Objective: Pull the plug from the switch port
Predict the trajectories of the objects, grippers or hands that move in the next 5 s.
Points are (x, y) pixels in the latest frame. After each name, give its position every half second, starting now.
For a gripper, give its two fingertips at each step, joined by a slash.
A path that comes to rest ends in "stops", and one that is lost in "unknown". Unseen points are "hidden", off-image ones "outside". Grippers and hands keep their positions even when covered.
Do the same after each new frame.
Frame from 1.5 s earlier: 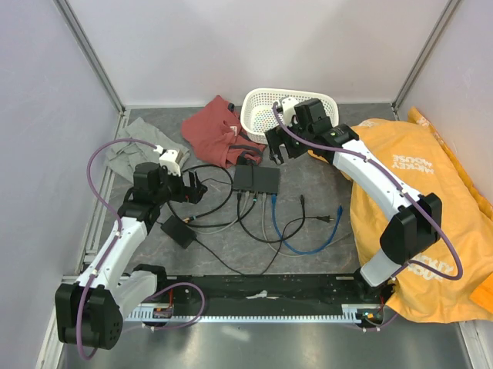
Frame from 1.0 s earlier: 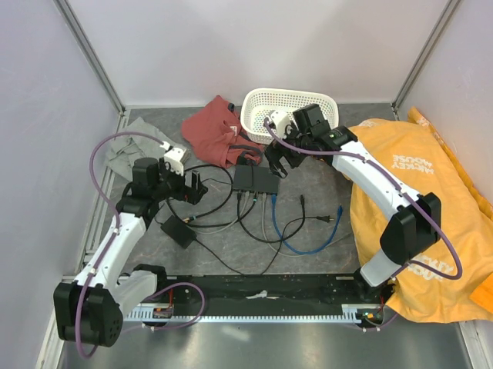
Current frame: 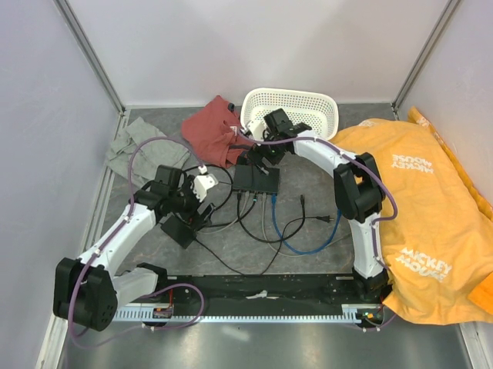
black network switch: (257, 179) (257, 180) (258, 181) (258, 181) (258, 181) (261, 181) (267, 179) stops
black barrel plug on thin wire: (250, 163) (251, 163) (252, 164) (253, 164) (253, 165) (253, 165) hidden hidden (275, 160) stops
blue ethernet cable: (307, 229) (306, 230) (306, 231) (305, 232) (305, 232) (298, 233) (283, 235) (267, 238) stops
black ethernet cable: (233, 206) (233, 206) (233, 207) (233, 207) (233, 207) (230, 205) (225, 201) (217, 197) stops
grey ethernet cable: (297, 234) (296, 234) (296, 235) (296, 236) (296, 236) (288, 236) (271, 236) (252, 241) stops
black mains power cord: (264, 246) (264, 246) (264, 246) (264, 246) (264, 246) (262, 246) (258, 246) (251, 246) stops
robot's left gripper: (198, 203)/(211, 222) (218, 201)/(221, 202) (226, 198)/(226, 198) (232, 197)/(232, 197) (233, 192)/(233, 192) (238, 190)/(238, 190) (243, 176)/(243, 176) (238, 170)/(238, 170) (225, 180)/(225, 180) (209, 181)/(209, 181) (202, 178)/(202, 178)
robot's right gripper: (260, 172)/(272, 156) (258, 177)/(270, 164) (263, 186)/(276, 172) (264, 185)/(278, 172) (264, 185)/(278, 172) (266, 187)/(281, 174) (268, 191)/(283, 178) (249, 194)/(262, 178) (257, 150)/(264, 143) (238, 142)/(238, 142) (287, 137)/(287, 137)

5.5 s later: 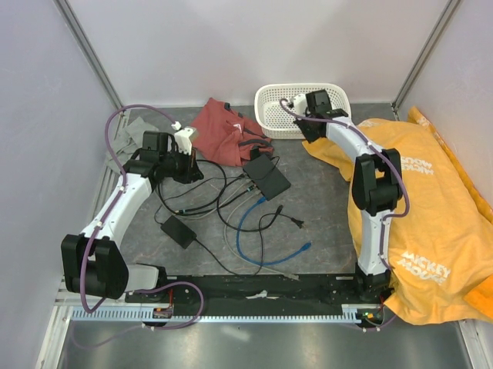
black network switch: (267, 178) (267, 178) (267, 178) (267, 178) (267, 178) (267, 178) (267, 178) (267, 180) (266, 189) (255, 195) (257, 197)
blue ethernet cable: (267, 238) (267, 238) (267, 238) (267, 238) (267, 238) (267, 238) (267, 238) (265, 239) (257, 245) (230, 243) (230, 244)
black ethernet cable: (217, 197) (217, 197) (217, 197) (217, 197) (217, 197) (217, 197) (217, 197) (217, 197) (213, 198) (199, 200) (200, 202)
grey ethernet cable: (252, 241) (252, 241) (252, 241) (252, 241) (252, 241) (252, 241) (252, 241) (250, 243) (243, 248) (223, 245) (223, 247)
black mains power cord: (251, 246) (251, 246) (251, 246) (251, 246) (251, 246) (251, 246) (251, 246) (251, 247) (250, 250) (249, 255) (249, 256)
white perforated basket: (303, 111) (303, 111) (315, 108) (330, 109) stops
robot's left gripper: (203, 176)/(203, 176) (202, 176)/(202, 176) (203, 178)/(203, 178) (210, 179)/(210, 179) (230, 186)/(232, 187) (240, 168)/(242, 168) (241, 164)/(244, 164) (243, 170)/(246, 170) (244, 177)/(247, 177) (242, 177)/(245, 178) (234, 180)/(237, 181)
robot's right gripper: (307, 137)/(307, 137) (246, 123)/(246, 123) (265, 126)/(265, 126) (281, 130)/(281, 130) (274, 182)/(282, 177) (270, 180)/(281, 173) (267, 177)/(278, 170) (268, 183)/(281, 176) (268, 196)/(279, 188) (259, 213)/(268, 204) (267, 212)/(275, 201)

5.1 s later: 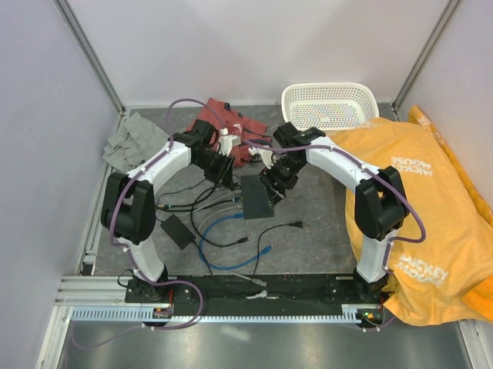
robot's left gripper: (230, 187)/(234, 188) (232, 164)/(232, 164) (248, 178)/(248, 178) (251, 186)/(251, 186) (247, 187)/(247, 187) (255, 202)/(255, 202) (247, 183)/(247, 183) (254, 194)/(254, 194) (255, 191)/(255, 191) (253, 188)/(253, 188) (252, 186)/(252, 186)
robot's right gripper: (270, 205)/(278, 195) (275, 162)/(285, 152) (276, 168)/(286, 160) (276, 166)/(284, 160) (275, 181)/(284, 174) (275, 181)/(285, 174) (277, 179)/(285, 172) (278, 181)/(282, 173) (279, 179)/(283, 170) (276, 178)/(278, 168) (276, 182)/(276, 172)

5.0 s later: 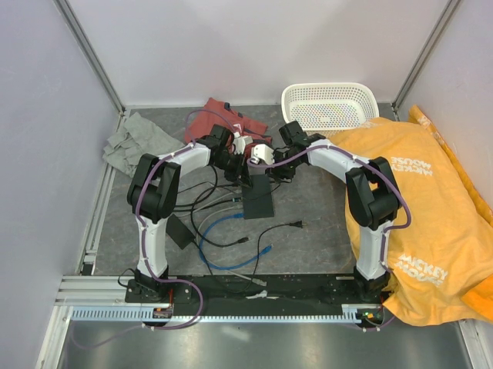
robot's right gripper: (275, 182)/(275, 172) (270, 183)/(269, 173) (270, 182)/(269, 173) (272, 186)/(271, 177) (271, 184)/(270, 181) (271, 183)/(271, 183) (272, 183)/(272, 183) (270, 179)/(270, 179) (272, 179)/(272, 179) (278, 169)/(278, 169) (285, 165)/(285, 165)

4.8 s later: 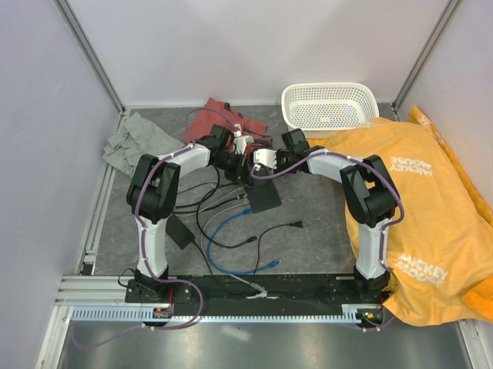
black barrel plug on thin wire: hidden hidden (268, 130) (263, 141) (261, 147) (263, 158) (267, 192) (267, 192) (267, 192) (267, 192) (249, 193)
robot's left gripper: (252, 186)/(252, 186) (247, 175)/(247, 175) (236, 158)/(242, 164) (247, 160)/(249, 163) (243, 152)/(249, 161) (249, 166)/(249, 166) (222, 153)/(222, 153) (239, 161)/(246, 174) (247, 158)/(256, 162) (244, 166)/(256, 166) (244, 159)/(244, 159)
robot's right gripper: (282, 166)/(282, 166) (294, 165)/(294, 165) (263, 128)/(263, 128) (255, 140)/(255, 140) (257, 149)/(257, 149) (256, 154)/(256, 154) (249, 156)/(249, 156) (271, 144)/(284, 141) (295, 150)/(310, 147) (299, 148)/(315, 146) (301, 152)/(319, 149)

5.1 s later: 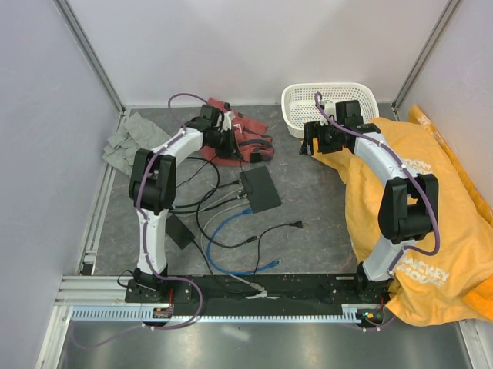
black network switch: (260, 190) (260, 190) (260, 190) (260, 190) (260, 190) (265, 190) (272, 191) (280, 192) stops
black barrel plug on thin wire: (244, 193) (171, 222) hidden hidden (119, 228) (119, 227) (119, 225) stops
blue ethernet cable: (236, 245) (236, 245) (236, 245) (236, 245) (236, 245) (238, 245) (242, 245) (246, 245) stops
black ethernet cable: (204, 202) (204, 202) (204, 202) (204, 202) (204, 202) (207, 202) (212, 201) (217, 201) stops
robot's left gripper: (243, 159)/(243, 159) (193, 172)/(193, 172) (131, 200)/(144, 205) (155, 173)/(176, 179) (166, 173)/(186, 177) (176, 172)/(194, 177) (210, 165)/(225, 172) (236, 156)/(247, 156) (252, 165)/(258, 165) (253, 174)/(261, 174) (257, 179)/(262, 179)
robot's right gripper: (301, 152)/(319, 149) (297, 156)/(314, 154) (277, 165)/(295, 159) (238, 177)/(254, 164) (239, 176)/(254, 165) (249, 174)/(264, 166) (255, 173)/(274, 164) (280, 153)/(294, 149) (284, 180)/(284, 180) stops

